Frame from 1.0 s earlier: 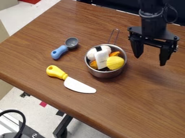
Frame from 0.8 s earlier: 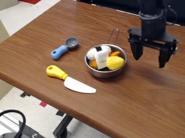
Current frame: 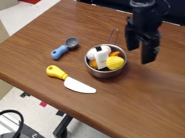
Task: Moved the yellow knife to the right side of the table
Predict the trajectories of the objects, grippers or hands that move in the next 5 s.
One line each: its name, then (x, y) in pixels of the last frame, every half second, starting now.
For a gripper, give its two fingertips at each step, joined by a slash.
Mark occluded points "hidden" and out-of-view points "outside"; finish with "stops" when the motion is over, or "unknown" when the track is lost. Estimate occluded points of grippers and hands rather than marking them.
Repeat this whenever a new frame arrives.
yellow-handled toy knife: (71, 81) (71, 81) (71, 81) (71, 81) (71, 81) (70, 81) (69, 83) (76, 82) (109, 77) (143, 71) (156, 76)
black robot gripper: (132, 50)/(147, 63) (103, 48)/(103, 64) (74, 50)/(64, 66) (72, 58)/(59, 73) (70, 65)/(55, 80) (68, 72)/(52, 85) (67, 75)/(55, 84) (71, 77)/(65, 83) (100, 74)/(99, 81) (128, 71)/(134, 79) (141, 79)/(151, 86)

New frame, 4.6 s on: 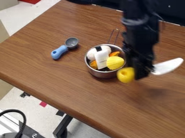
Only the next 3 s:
yellow-handled toy knife: (150, 70) (157, 78) (164, 85) (168, 88) stops
black robot gripper: (134, 70)/(141, 78) (143, 81)/(153, 88) (152, 92)/(166, 97) (152, 95)/(174, 101) (148, 89)/(178, 97) (143, 77)/(171, 87) (136, 65)/(160, 77)

